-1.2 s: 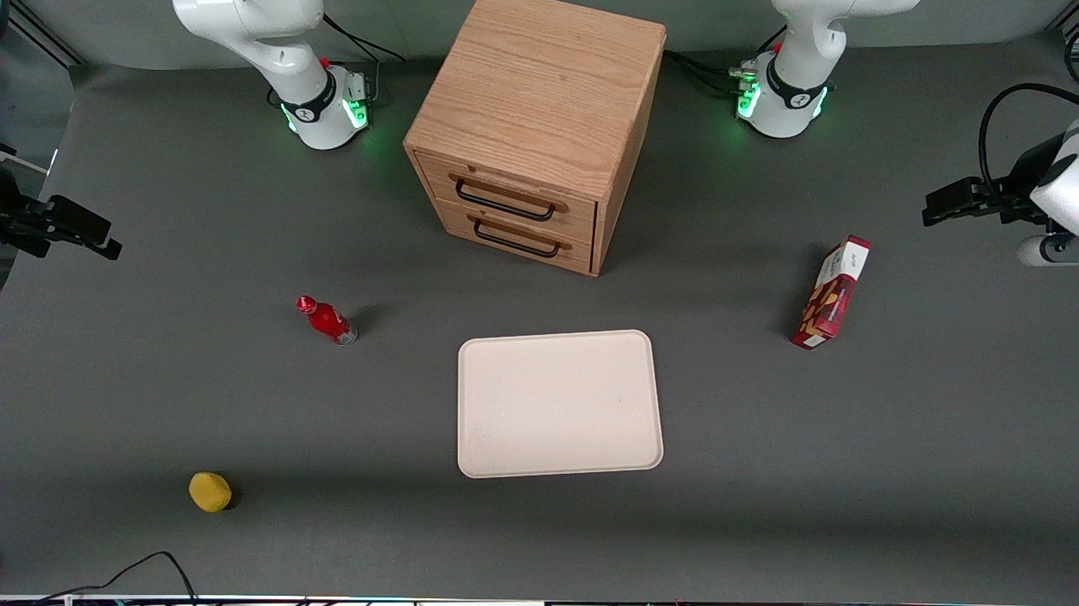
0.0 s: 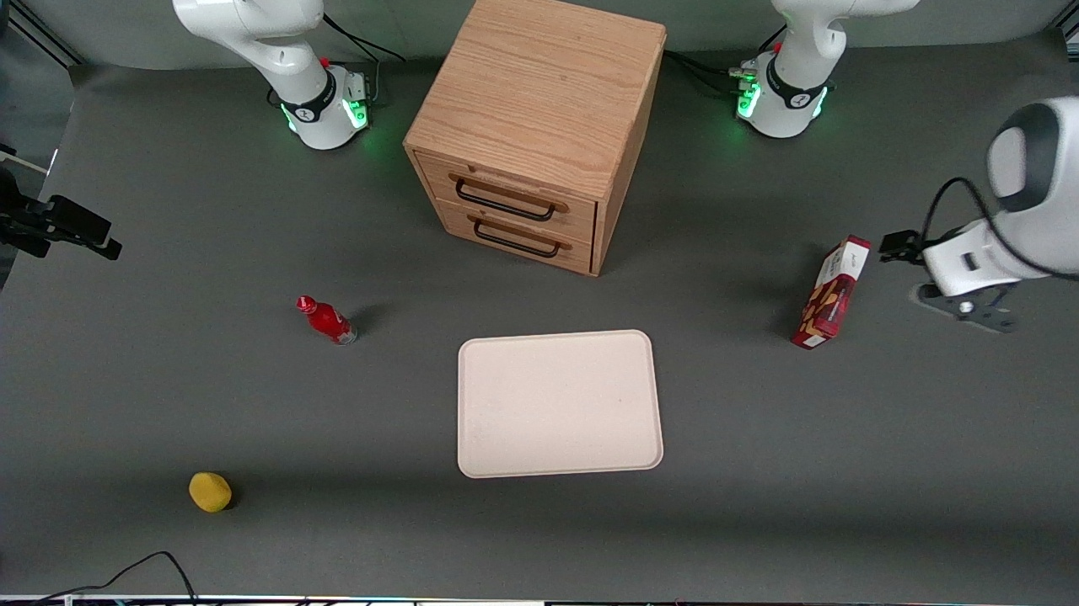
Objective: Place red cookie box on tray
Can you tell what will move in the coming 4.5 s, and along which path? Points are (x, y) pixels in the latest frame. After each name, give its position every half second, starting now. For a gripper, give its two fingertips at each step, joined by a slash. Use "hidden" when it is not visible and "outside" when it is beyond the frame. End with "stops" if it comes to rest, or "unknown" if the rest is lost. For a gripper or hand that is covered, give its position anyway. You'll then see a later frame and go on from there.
red cookie box: (831, 293) (831, 293) (831, 294) (856, 285) (813, 275) (718, 309) (661, 373) (647, 392) stops
gripper: (887, 256)/(942, 276) (828, 265)/(872, 286) (821, 283)/(839, 291) (852, 285)/(862, 289) (841, 261)/(854, 262) (701, 305)/(713, 304) (647, 378)/(657, 376) (635, 387)/(659, 386) (650, 373)/(702, 365) (799, 280)/(867, 272)

